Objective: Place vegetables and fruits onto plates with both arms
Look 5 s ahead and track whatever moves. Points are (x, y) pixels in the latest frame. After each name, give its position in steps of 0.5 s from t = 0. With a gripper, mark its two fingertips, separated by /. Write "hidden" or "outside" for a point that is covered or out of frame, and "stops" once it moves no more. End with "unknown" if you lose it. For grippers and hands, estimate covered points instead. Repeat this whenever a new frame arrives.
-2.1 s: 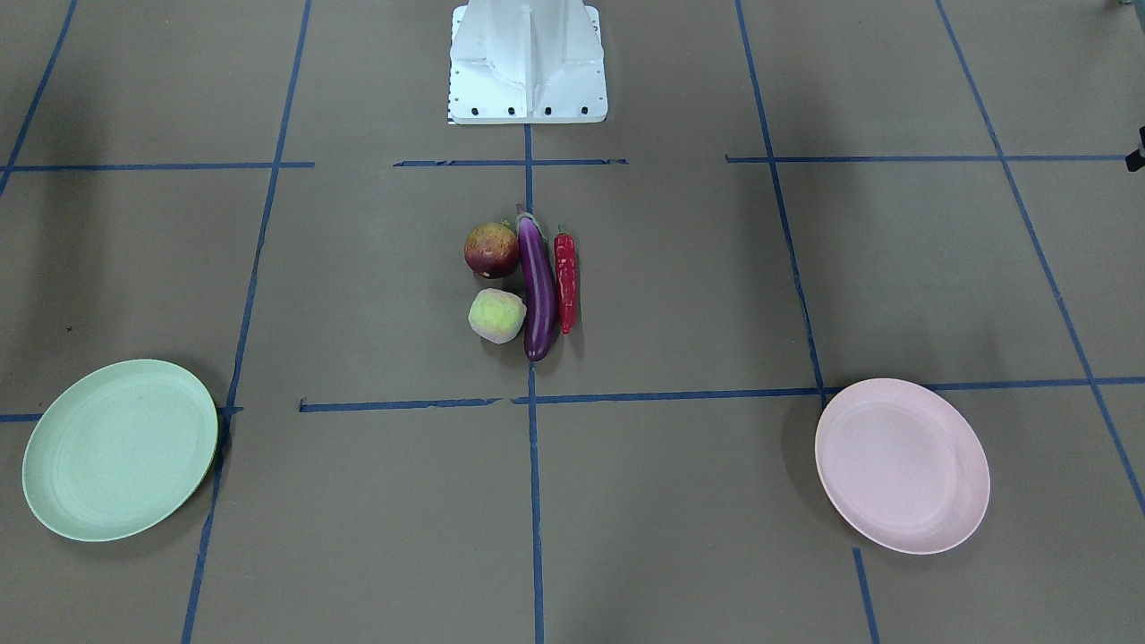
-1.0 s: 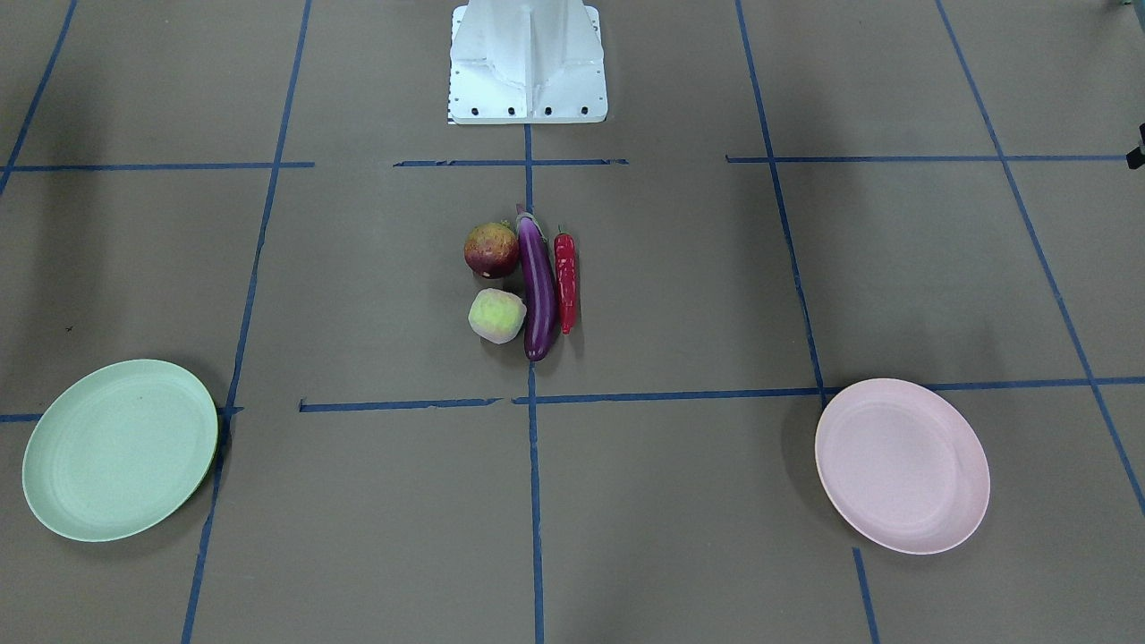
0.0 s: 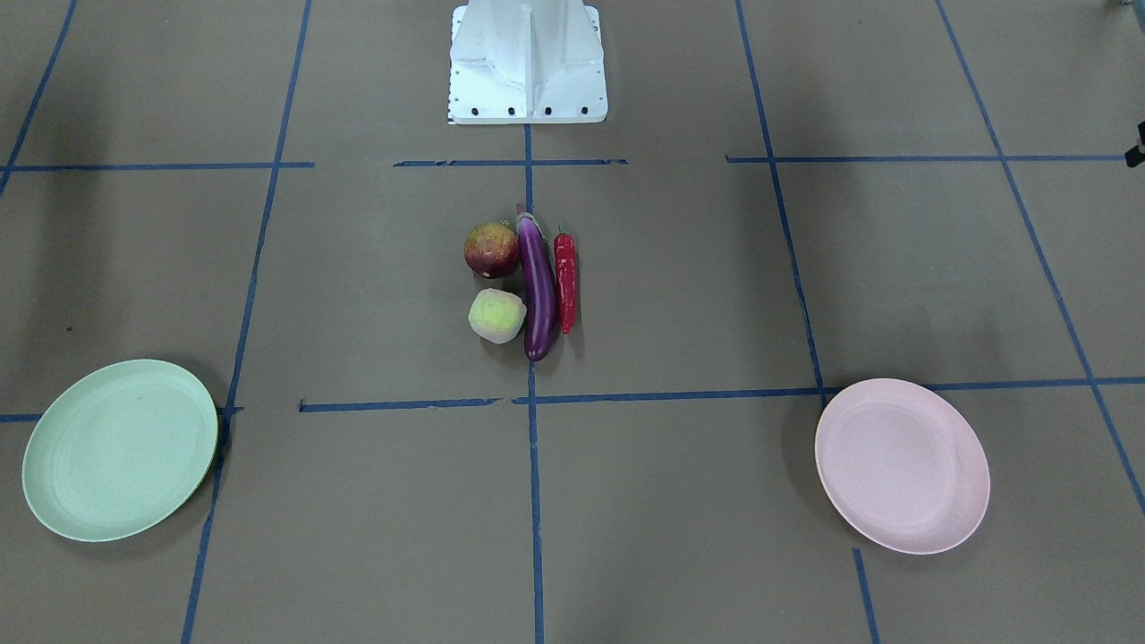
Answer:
red-green pomegranate: (492, 249) (492, 249) (492, 249) (492, 249) (492, 249) (475, 242) (452, 232) (400, 242) (245, 315) (117, 405) (55, 473)
robot's left gripper: outside/(1132, 162) outside/(1129, 156) outside/(1128, 152) outside/(1127, 152) outside/(1127, 153) outside/(1127, 153) outside/(1127, 152) outside/(1128, 156) outside/(1107, 171) (971, 233)/(916, 206) (741, 263)/(680, 247)
robot's right gripper: outside outside (145, 220)/(74, 228) (425, 226)/(365, 220) (520, 262)/(466, 242) (512, 259)/(461, 236) (507, 261)/(465, 243) (430, 223)/(385, 203) (292, 297)/(236, 274) (143, 428)/(78, 404) (94, 475)/(19, 454)

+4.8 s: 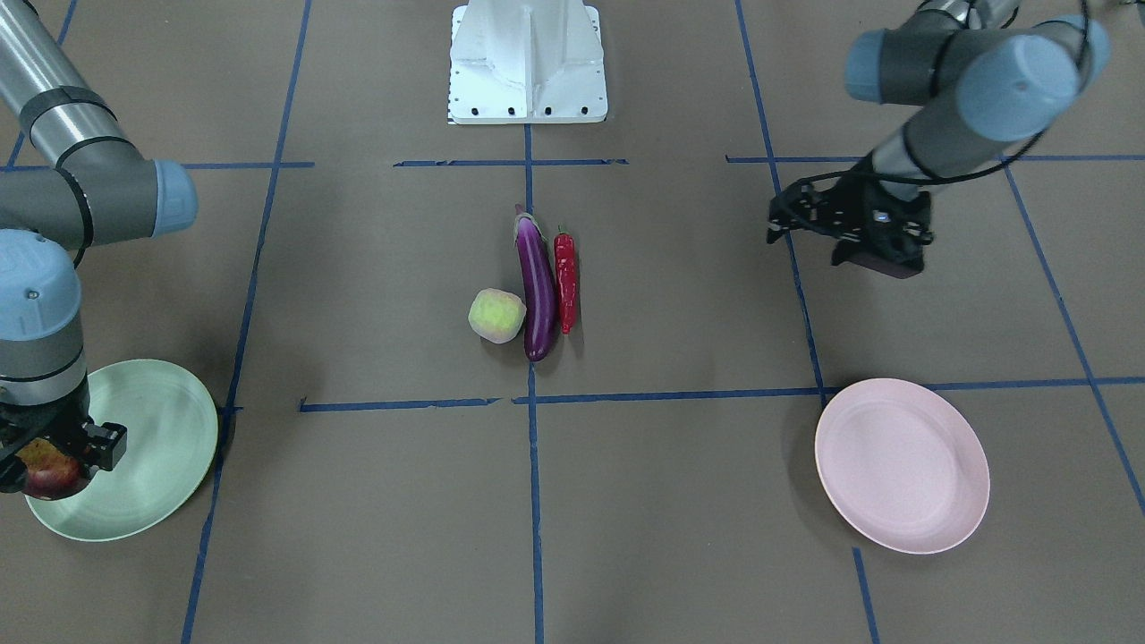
red-green pomegranate: (54, 467) (57, 482) (61, 496) stops
purple eggplant: (537, 288) (537, 288) (537, 288) (537, 288) (537, 288) (537, 288) (537, 288) (549, 291) (605, 305) (661, 319) (726, 346)
robot's left gripper: (833, 258)/(773, 237) (645, 246)/(585, 233) (590, 252)/(531, 246) (588, 265)/(530, 262) (581, 265)/(522, 264) (581, 268)/(522, 266) (569, 263)/(512, 261) (552, 263)/(506, 262) (543, 267)/(522, 267) (592, 263)/(573, 264) (746, 315)/(726, 319)
robot's right gripper: (90, 471)/(22, 450) (105, 472)/(22, 450) (112, 459)/(31, 439) (120, 445)/(40, 427) (127, 440)/(48, 422) (137, 437)/(59, 419) (147, 434)/(70, 416) (149, 433)/(72, 415) (153, 432)/(76, 414) (228, 403)/(156, 386) (409, 327)/(351, 307)

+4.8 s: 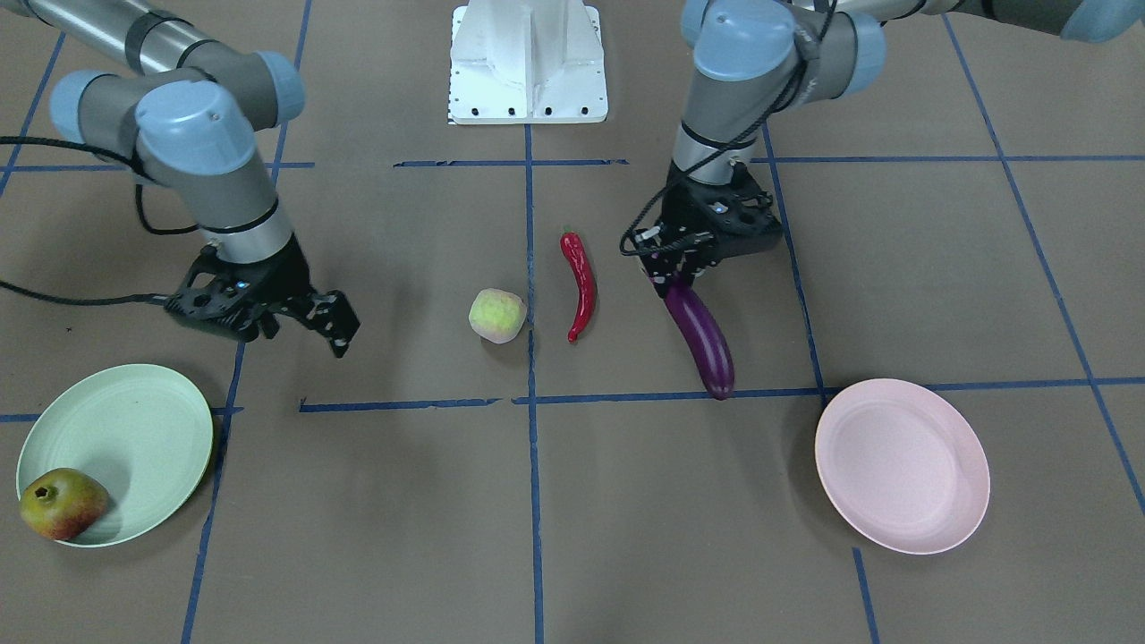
pale green peach: (497, 315) (497, 315) (497, 315) (497, 315) (410, 345) (313, 379) (215, 413) (170, 427) (138, 435) (107, 443) (106, 444)
purple eggplant: (694, 327) (774, 373) (854, 418) (934, 464) (936, 474) (929, 481) stops
red chili pepper: (581, 284) (581, 284) (581, 284) (581, 284) (581, 284) (581, 284) (581, 284) (584, 286) (587, 289) (590, 292) (692, 356)
robot's left gripper: (684, 291)/(664, 295) (797, 331)/(777, 335) (848, 360)/(828, 366) (917, 419)/(896, 425) (932, 456)/(903, 464) (892, 432)/(829, 445) (720, 362)/(661, 369) (625, 308)/(565, 318) (602, 277)/(549, 285) (595, 281)/(583, 284) (728, 334)/(714, 338)
robot's right gripper: (342, 354)/(279, 336) (476, 325)/(422, 299) (509, 337)/(462, 303) (520, 329)/(476, 294) (520, 328)/(486, 302) (392, 369)/(357, 340) (197, 435)/(151, 409) (125, 451)/(75, 426) (140, 443)/(73, 411) (158, 422)/(91, 393) (160, 370)/(93, 346)

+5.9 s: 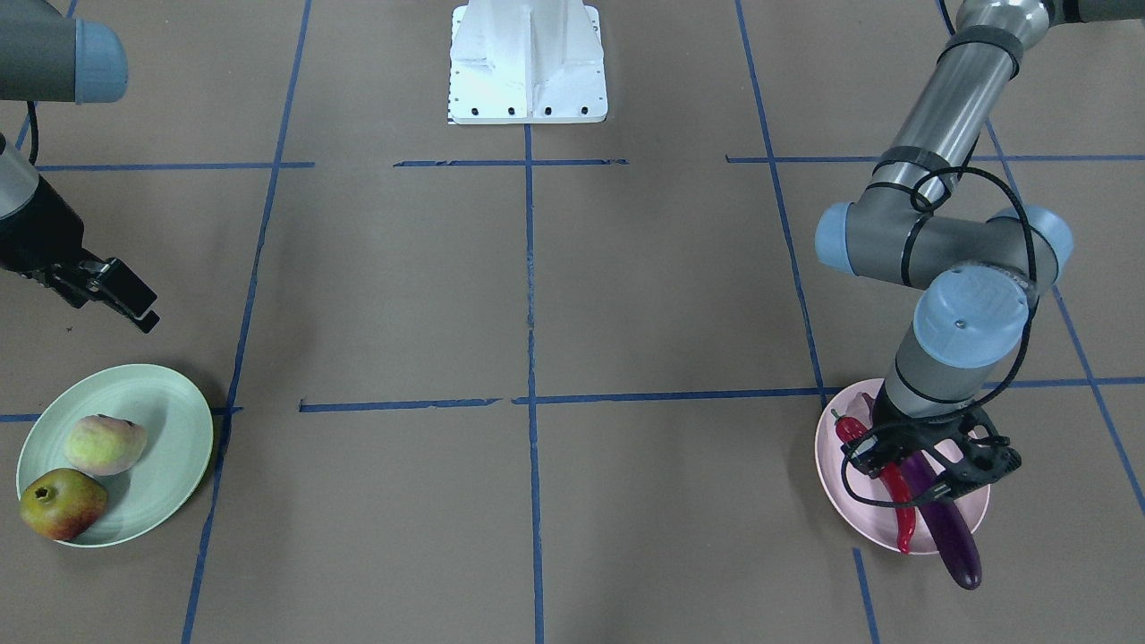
robot's left gripper: (893, 468)/(873, 476) (931, 387)/(873, 404) (1024, 291)/(960, 288) outside/(1093, 230) outside/(1120, 196) outside/(1113, 171) outside/(1135, 155) outside/(1142, 154) stops
robot's right gripper: (151, 325)/(88, 302) (140, 296)/(75, 271) (31, 274)/outside outside outside outside outside stops

